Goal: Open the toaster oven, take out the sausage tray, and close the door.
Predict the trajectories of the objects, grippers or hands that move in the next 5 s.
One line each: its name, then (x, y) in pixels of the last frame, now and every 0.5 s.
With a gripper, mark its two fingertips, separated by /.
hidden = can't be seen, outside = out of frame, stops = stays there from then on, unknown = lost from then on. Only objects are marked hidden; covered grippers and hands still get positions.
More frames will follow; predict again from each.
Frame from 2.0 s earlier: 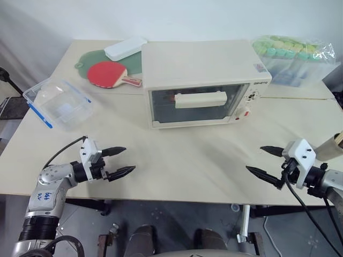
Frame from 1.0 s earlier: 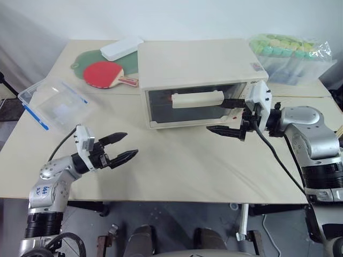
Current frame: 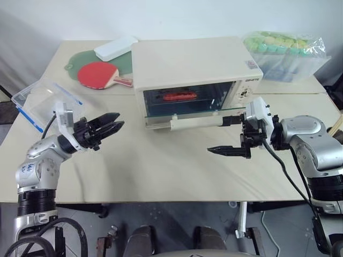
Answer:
glass oven door with white handle: (192, 117) (196, 121) (198, 124) (199, 123) (200, 132) (196, 140) (193, 145) (188, 145) stops
ridged metal baking tray: (181, 93) (184, 93) (185, 93) (186, 93) (189, 93) (187, 93) (184, 93) (178, 93) stops
red sausage: (180, 96) (182, 96) (184, 96) (185, 96) (188, 96) (186, 96) (183, 96) (177, 96) (175, 96) (174, 96) (171, 95)
left gripper: (120, 114)/(124, 122) (131, 115)/(133, 118) (143, 119)/(144, 121) (152, 122)/(153, 124) (160, 126)/(161, 128) (164, 137)/(165, 139) (162, 140)/(163, 142) (139, 125)/(146, 131) (133, 119)/(147, 128) (134, 118)/(148, 129) (136, 118)/(150, 130)
right gripper: (212, 122)/(207, 149) (215, 131)/(211, 157) (218, 140)/(216, 165) (223, 152)/(224, 176) (239, 162)/(243, 190) (224, 142)/(220, 157) (204, 118)/(198, 125) (189, 97)/(188, 106) (187, 95)/(185, 103) (188, 96)/(186, 102) (186, 96)/(186, 99)

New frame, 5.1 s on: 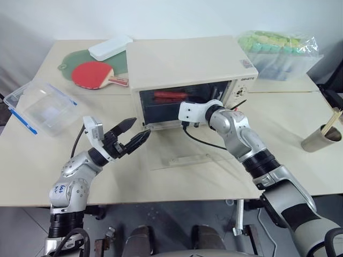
ridged metal baking tray: (176, 93) (175, 99) (177, 105) (180, 111) (183, 118) (183, 124) (182, 130) (180, 136) (181, 140) (182, 143) (181, 150)
red sausage: (171, 95) (171, 103) (173, 110) (175, 117) (175, 125) (173, 136) (170, 148) (169, 157) (169, 160) (170, 164) (169, 170)
red sausage: hidden (170, 89) (172, 93) (174, 99) (176, 105) (177, 118) (177, 136) (176, 147) (176, 151) (177, 155) (176, 161)
left gripper: (137, 118)/(151, 130) (134, 118)/(148, 130) (126, 119)/(139, 129) (127, 122)/(139, 131) (126, 126)/(137, 135) (130, 128)/(140, 136) (136, 129)/(144, 134) (146, 135)/(150, 134) (147, 140)/(150, 139) (148, 145)/(150, 144) (147, 152)/(148, 151)
right gripper: (185, 96)/(185, 99) (188, 105)/(188, 107) (191, 111)/(191, 114) (194, 118)/(194, 120) (195, 129)/(195, 131) (195, 137)/(195, 139) (194, 144)/(195, 147) (193, 152)/(194, 154) (193, 156)/(195, 158) (193, 160)/(195, 162) (199, 165)/(202, 179)

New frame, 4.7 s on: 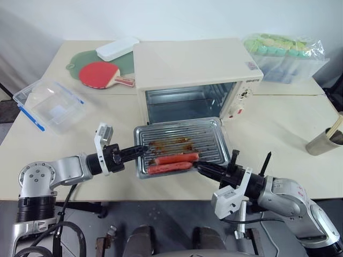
glass oven door with white handle: (191, 145) (191, 145) (191, 145) (190, 145) (190, 145) (189, 145) (189, 145) (189, 142) (188, 130) (188, 114) (189, 104)
ridged metal baking tray: (182, 147) (180, 152) (164, 157) (136, 164) (102, 170) (87, 166) (83, 163) (88, 161) (95, 163) (103, 167) (124, 171)
red sausage: (170, 168) (168, 172) (156, 176) (136, 183) (113, 188) (101, 182) (99, 178) (102, 175) (107, 177) (113, 181) (129, 187)
red sausage: (177, 158) (175, 163) (162, 167) (140, 171) (114, 176) (100, 171) (97, 168) (101, 165) (106, 167) (113, 171) (131, 177)
left gripper: (147, 149)/(148, 148) (147, 154)/(148, 152) (134, 161)/(135, 159) (109, 175)/(109, 172) (81, 188)/(80, 186) (68, 187)/(67, 185) (66, 184)/(65, 182) (71, 180)/(70, 179) (77, 180)/(76, 179) (83, 182)/(83, 181) (102, 182)/(102, 180)
right gripper: (193, 163)/(195, 167) (203, 166)/(207, 188) (223, 153)/(225, 182) (235, 138)/(234, 164) (235, 142)/(234, 165) (226, 145)/(224, 168) (226, 150)/(225, 160) (227, 148)/(228, 149) (226, 134)/(226, 136) (224, 118)/(224, 119) (223, 117)/(223, 118)

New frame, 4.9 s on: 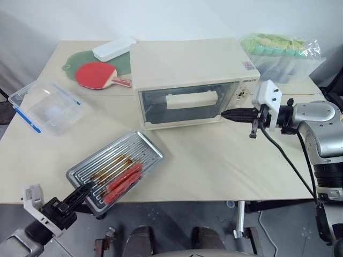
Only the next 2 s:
ridged metal baking tray: (116, 172) (158, 168) (195, 161) (196, 160) (193, 160)
red sausage: (122, 188) (156, 185) (184, 179) (189, 176) (188, 175)
red sausage: (124, 177) (160, 176) (190, 171) (193, 170) (191, 168)
left gripper: (94, 184)/(94, 182) (132, 172)/(132, 170) (164, 159)/(165, 157) (166, 156)/(170, 150) (159, 153)/(165, 145)
right gripper: (221, 114)/(221, 115) (230, 129)/(230, 131) (239, 142)/(239, 143) (241, 140)/(241, 142) (243, 140)/(243, 141)

